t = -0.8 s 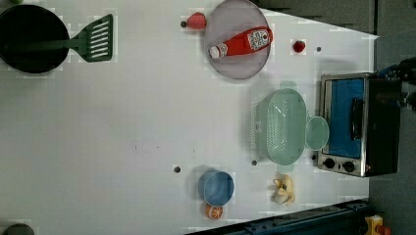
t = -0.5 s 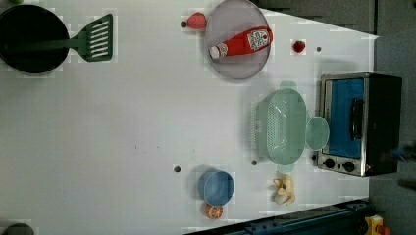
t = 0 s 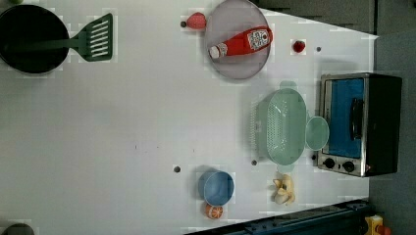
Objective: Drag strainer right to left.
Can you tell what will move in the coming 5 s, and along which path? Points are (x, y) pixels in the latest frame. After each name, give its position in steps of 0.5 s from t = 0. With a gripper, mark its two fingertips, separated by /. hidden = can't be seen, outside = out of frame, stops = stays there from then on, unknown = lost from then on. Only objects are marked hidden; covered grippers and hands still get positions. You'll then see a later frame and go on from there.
green oval strainer: (282, 127) (282, 127) (282, 127) (280, 127) (276, 125) (269, 123) (253, 121) (237, 122) (226, 123) (209, 121) (190, 123)
black robot gripper: outside (306, 124)/(317, 151) (280, 114)/(286, 141) (273, 116)/(277, 141) (266, 117)/(268, 141) (257, 114)/(258, 139) (239, 113)/(242, 138) (221, 113)/(225, 139) (210, 112)/(213, 138) (189, 108)/(194, 134) (167, 110)/(174, 137)

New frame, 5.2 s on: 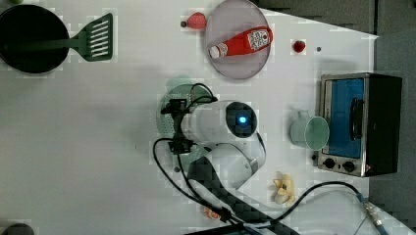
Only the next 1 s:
green oval strainer: (184, 126) (178, 129) (171, 131)
black robot gripper: (161, 112)/(168, 139) (165, 120)/(172, 148) (168, 127)/(176, 156)

